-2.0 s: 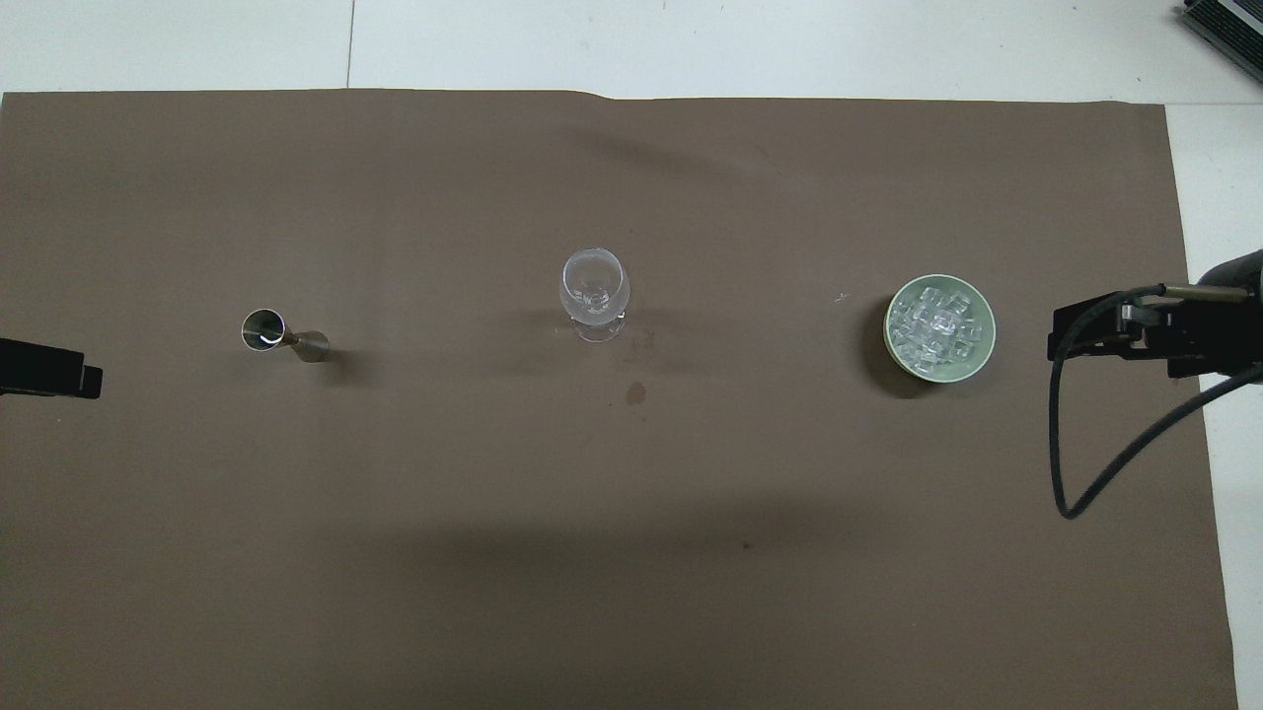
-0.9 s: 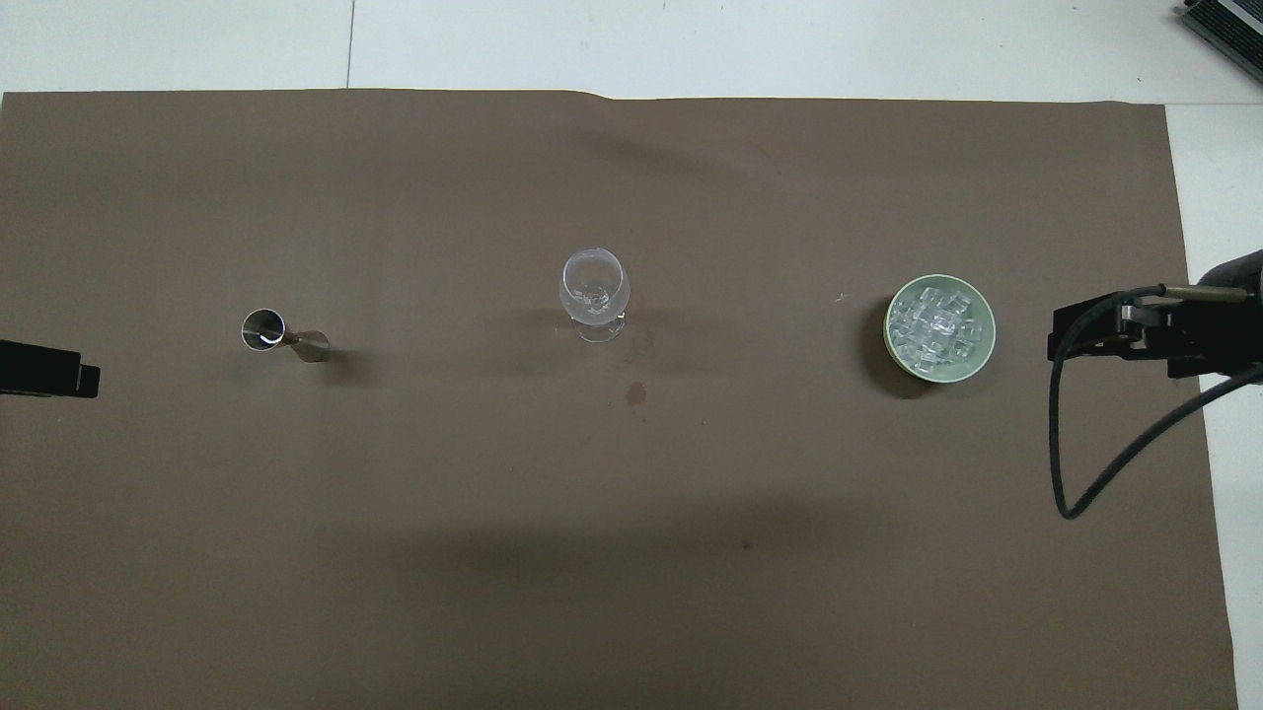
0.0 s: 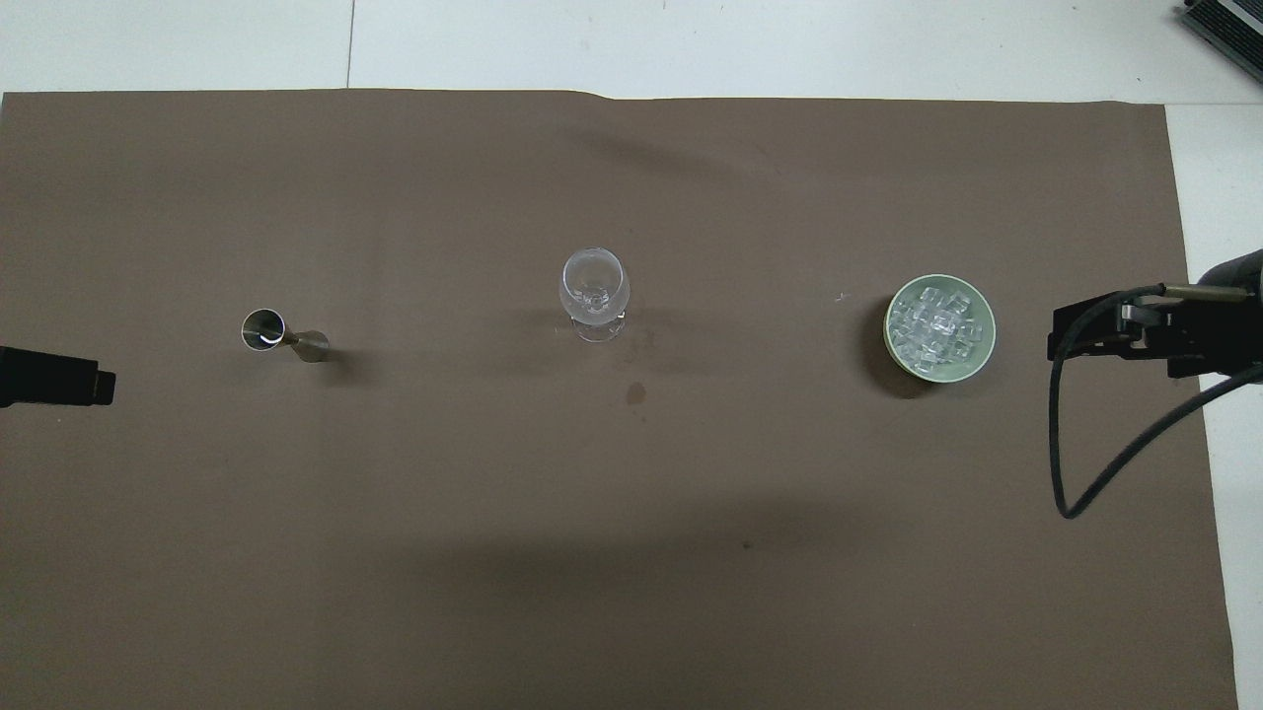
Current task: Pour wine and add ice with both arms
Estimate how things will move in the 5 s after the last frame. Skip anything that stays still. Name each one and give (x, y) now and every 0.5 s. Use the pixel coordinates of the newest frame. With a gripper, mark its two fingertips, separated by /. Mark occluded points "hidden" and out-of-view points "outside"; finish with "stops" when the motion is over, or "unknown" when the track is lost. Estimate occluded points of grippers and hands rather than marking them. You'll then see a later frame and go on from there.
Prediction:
robot's left gripper: (81, 396)/outside (72, 409)/outside (108, 412)/outside (105, 407)/outside (112, 388)/outside (127, 372)/(12, 373) (133, 337)/(32, 362) (138, 316)/(64, 376) (138, 298)/(94, 377) (174, 302)/(140, 378) (202, 292)/(182, 365)

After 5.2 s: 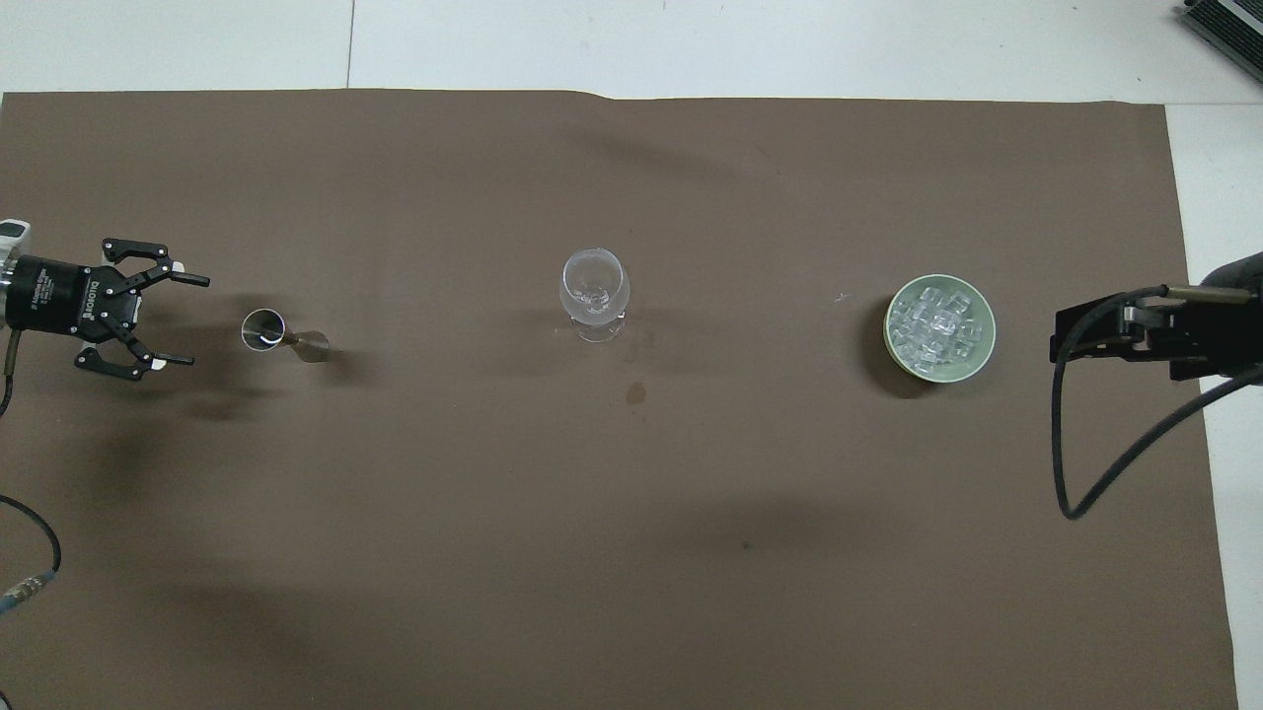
robot's left gripper: (207, 286)/(193, 358) (219, 283)/(213, 352) (226, 276)/(224, 347) (245, 281)/(242, 352) (285, 277)/(282, 346) (301, 275)/(297, 344) (305, 282)/(298, 352) (305, 285)/(297, 355) (300, 296)/(290, 363) (305, 304)/(297, 356) (306, 308)/(299, 353)

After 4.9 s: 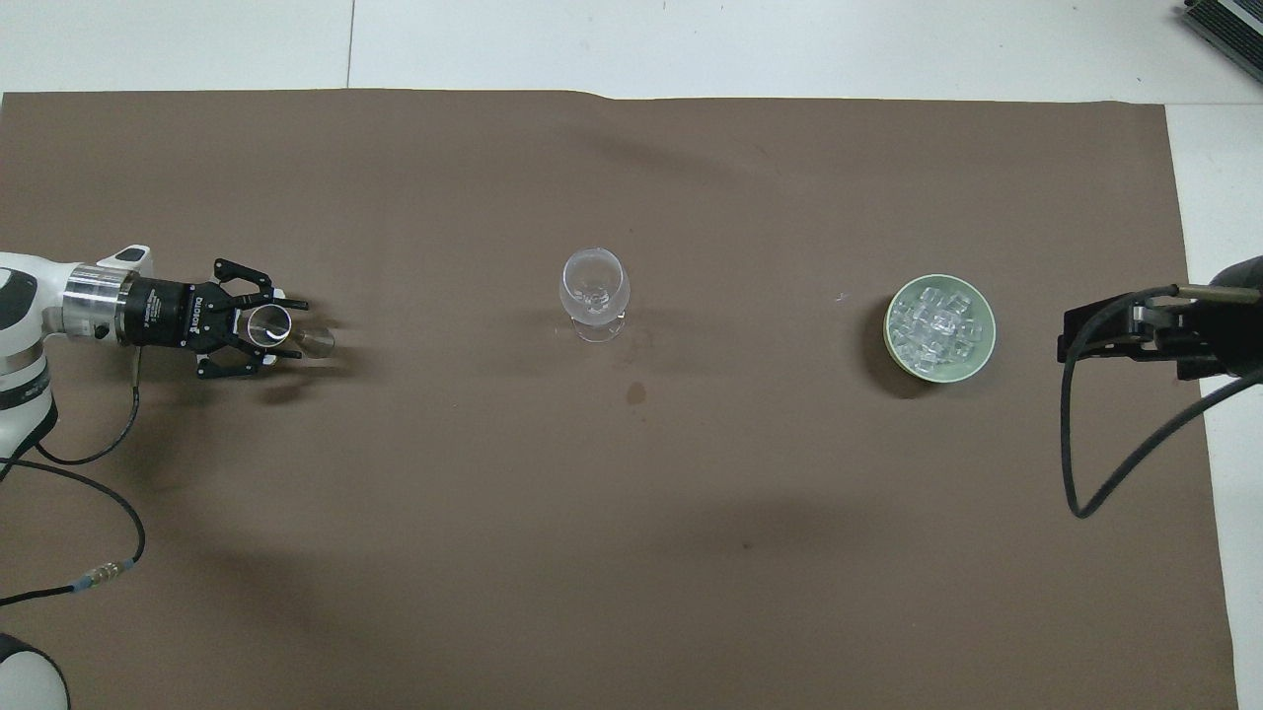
steel jigger: (290, 333) (290, 333) (290, 330) (290, 329) (289, 328) (285, 318) (292, 298) (315, 284) (372, 259) (431, 239) (469, 238)
robot's left gripper: (306, 308)/(299, 353) (307, 313)/(302, 350) (308, 322)/(305, 343) (308, 325)/(306, 341) (307, 325)/(305, 341) (302, 318)/(300, 334) (307, 297)/(304, 314) (338, 283)/(334, 300) (387, 259)/(383, 277) (451, 238)/(448, 256) (480, 238)/(478, 256)

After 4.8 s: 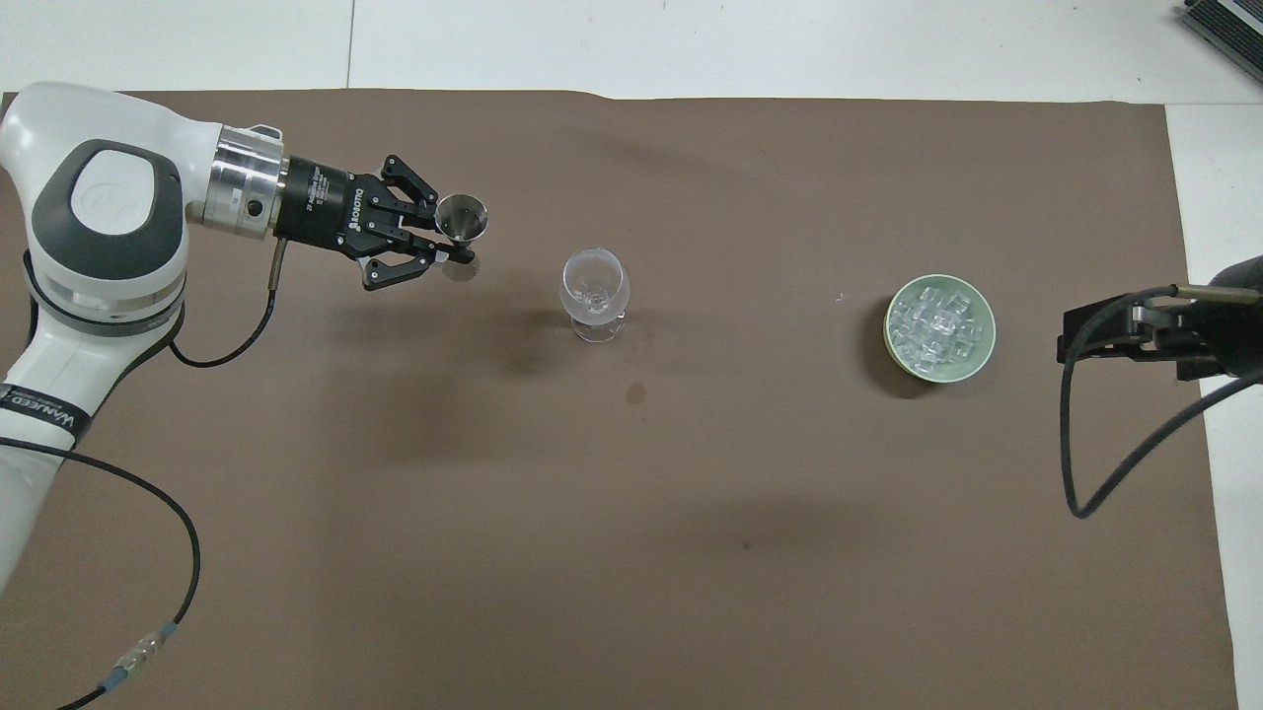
steel jigger: (460, 235) (488, 247) (515, 263) (525, 275) (538, 286) (545, 294) stops
robot's left gripper: (474, 237)/(472, 255) (504, 251)/(502, 269) (520, 267)/(518, 284) (529, 279)/(527, 296) (543, 293)/(541, 311) (548, 301)/(546, 318) (540, 296)/(538, 313) (542, 306)/(541, 324) (528, 298)/(527, 316) stops

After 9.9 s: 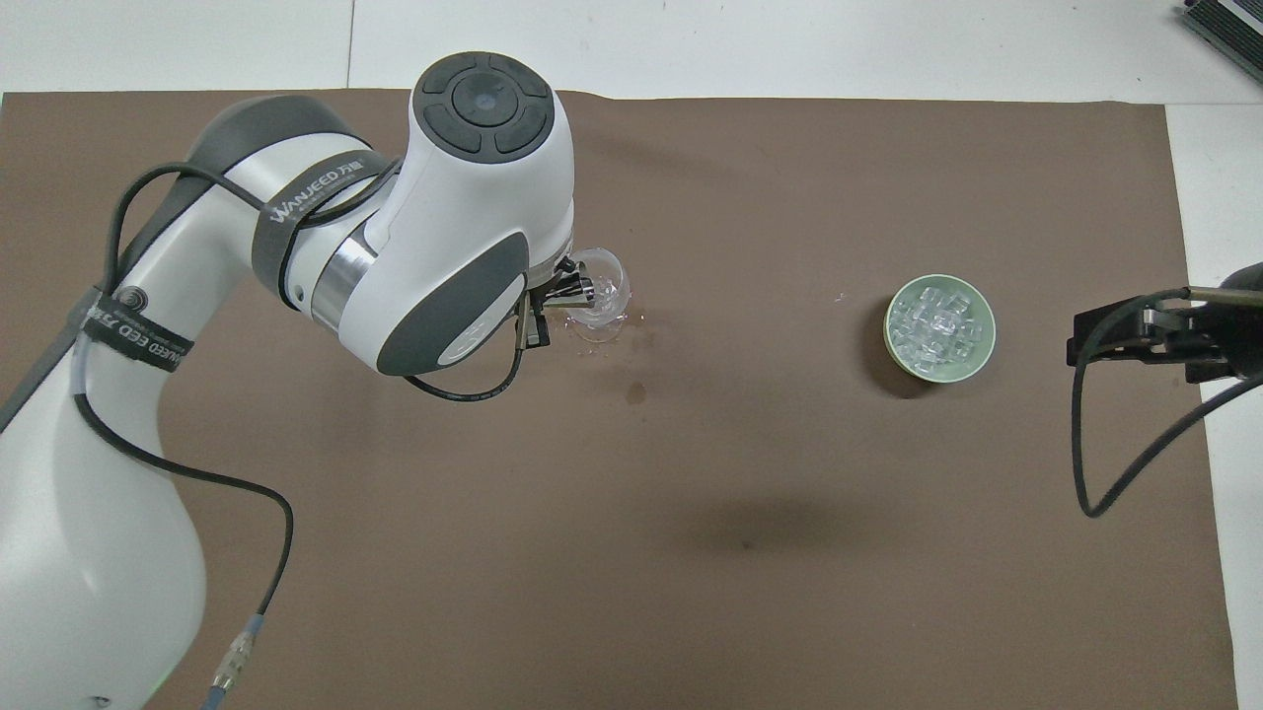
steel jigger: (547, 294) (549, 294) (551, 296) (552, 296) (549, 298) (530, 288) (459, 267) (353, 254) (288, 270) (257, 299) (258, 336)
robot's left gripper: (525, 293)/(529, 312) (526, 294)/(530, 312) (530, 295)/(533, 314) (531, 296)/(535, 315) (545, 298)/(546, 317) (521, 291)/(518, 309) (453, 267)/(447, 285) (358, 257)/(350, 276) (302, 262)/(294, 281) (287, 297)/(280, 315) (284, 339)/(278, 356)

